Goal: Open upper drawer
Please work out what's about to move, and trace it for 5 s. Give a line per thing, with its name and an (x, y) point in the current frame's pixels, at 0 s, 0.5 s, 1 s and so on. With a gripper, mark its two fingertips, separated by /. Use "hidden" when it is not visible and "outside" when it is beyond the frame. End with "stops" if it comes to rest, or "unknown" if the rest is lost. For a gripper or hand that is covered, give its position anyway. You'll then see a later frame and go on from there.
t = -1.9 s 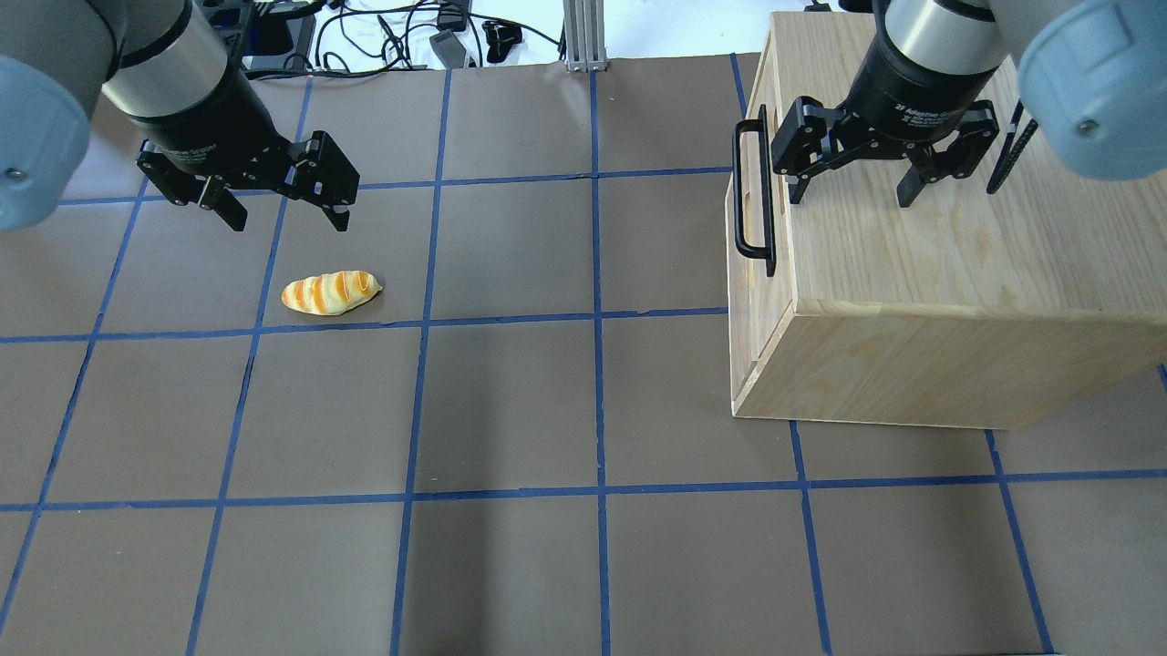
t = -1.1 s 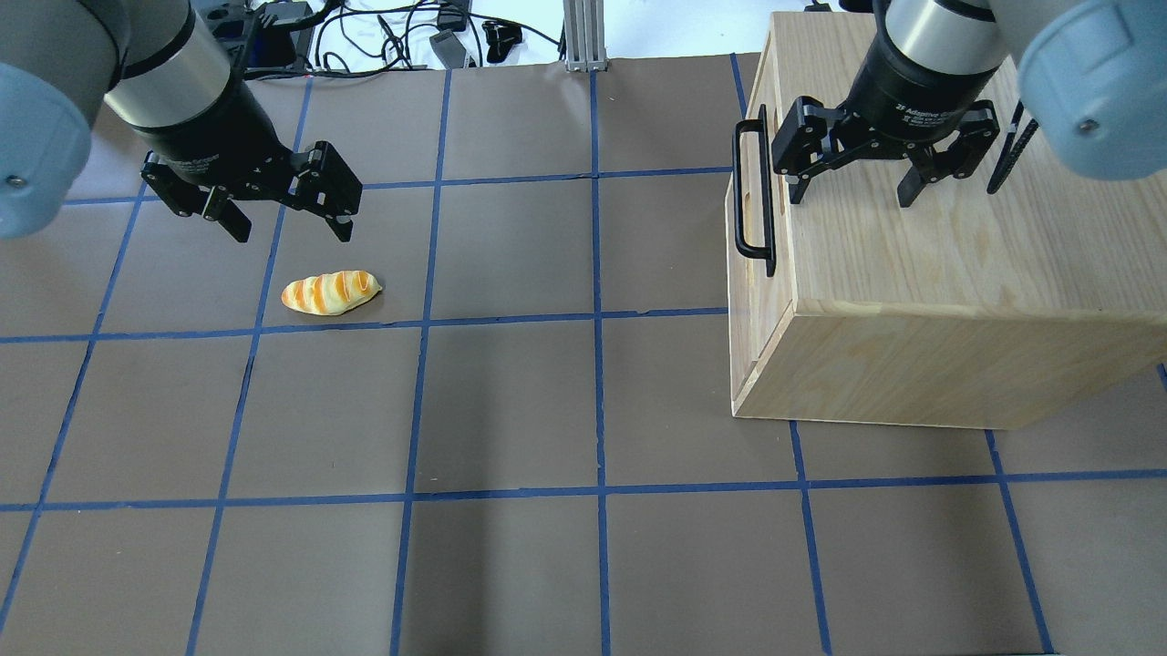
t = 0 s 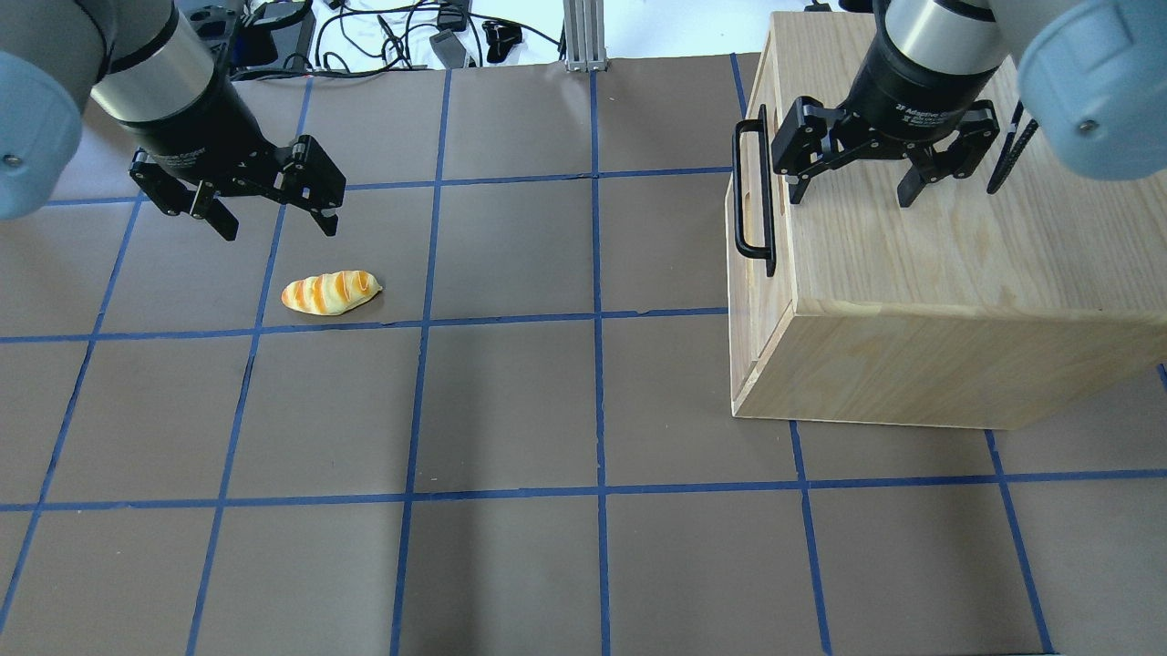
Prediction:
robot's left gripper: (240, 232)/(331, 228) (293, 212)/(382, 207) (371, 198)/(453, 189) (454, 183)/(534, 167) (527, 190)/(607, 170) (575, 194)/(654, 171) (615, 194)/(693, 165) (646, 197)/(724, 167) (665, 204)/(744, 176) (670, 207)/(750, 184) (672, 215)/(751, 193)

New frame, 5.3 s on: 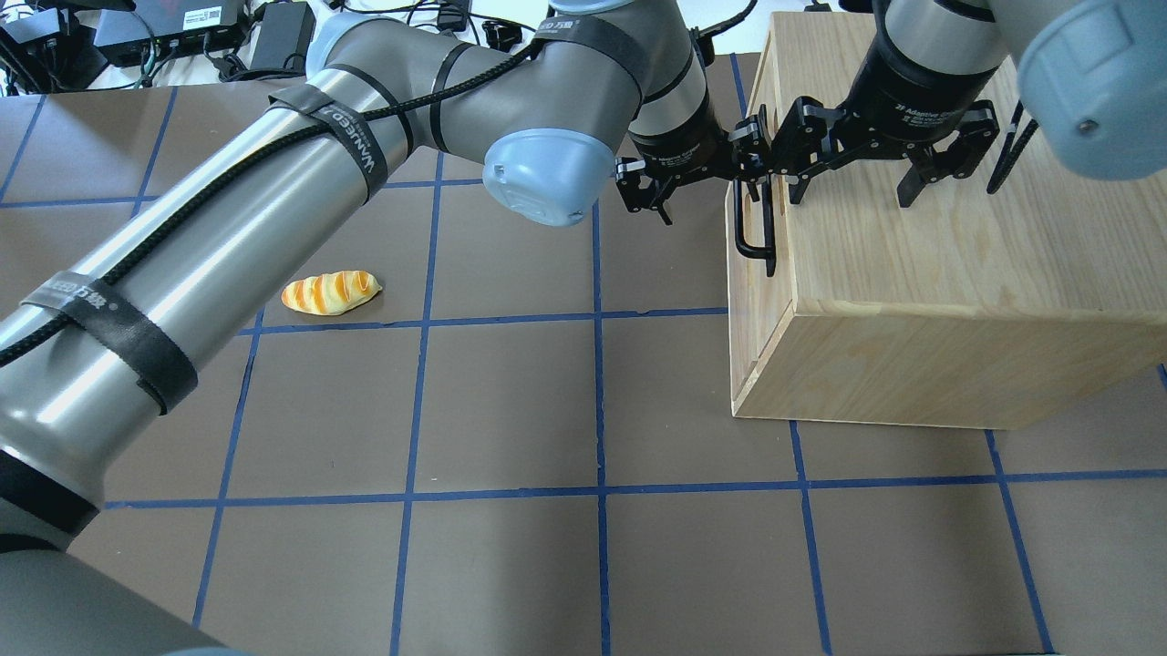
wooden upper drawer with black handle: (882, 193) (882, 193) (882, 193) (879, 193) (872, 193) (857, 193) (842, 193) (827, 193) (802, 193) (778, 193) (753, 193)
robot's left gripper: (672, 217)/(750, 196) (670, 220)/(748, 200) (667, 217)/(744, 199) (661, 212)/(739, 196) (655, 210)/(732, 197) (644, 206)/(722, 196) (627, 198)/(704, 191) (612, 193)/(688, 186) (591, 182)/(666, 173) (561, 166)/(635, 157) (538, 159)/(612, 150)

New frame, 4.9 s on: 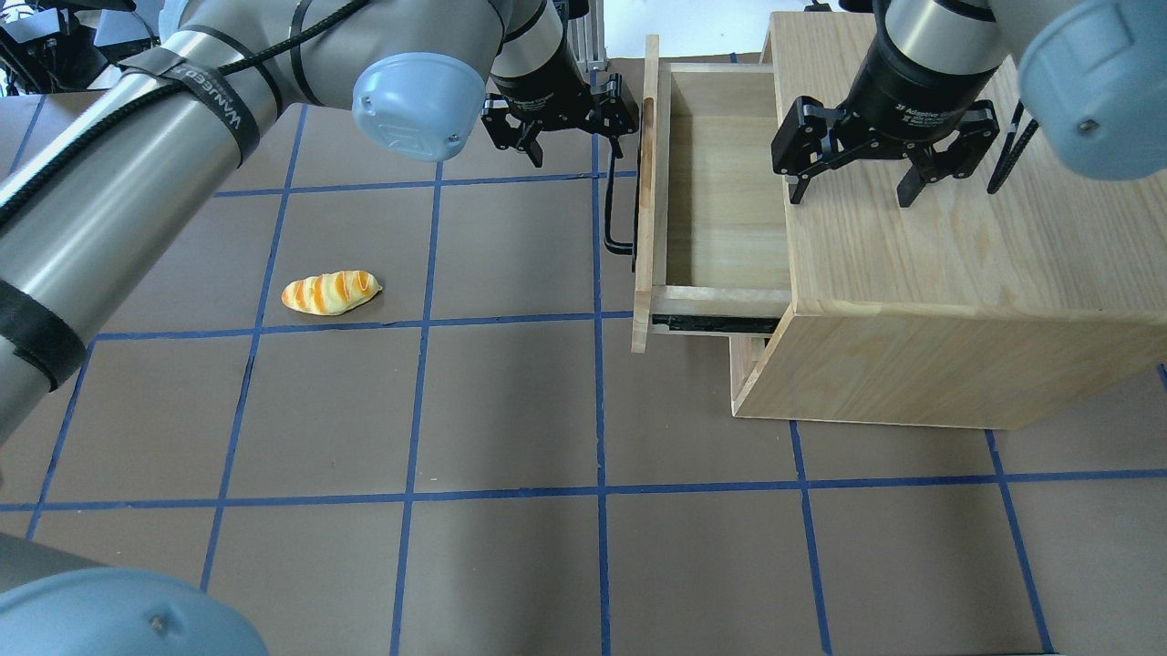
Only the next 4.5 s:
wooden upper drawer with black handle: (759, 193) (737, 193) (702, 193) (696, 193) (680, 193) stops
robot's left gripper: (543, 160)/(617, 152) (520, 153)/(593, 146) (488, 146)/(561, 141) (483, 145)/(556, 140) (466, 141)/(538, 136) (458, 139)/(531, 134) (404, 129)/(484, 125) (294, 139)/(379, 129) (258, 177)/(347, 166) (233, 188)/(327, 182)

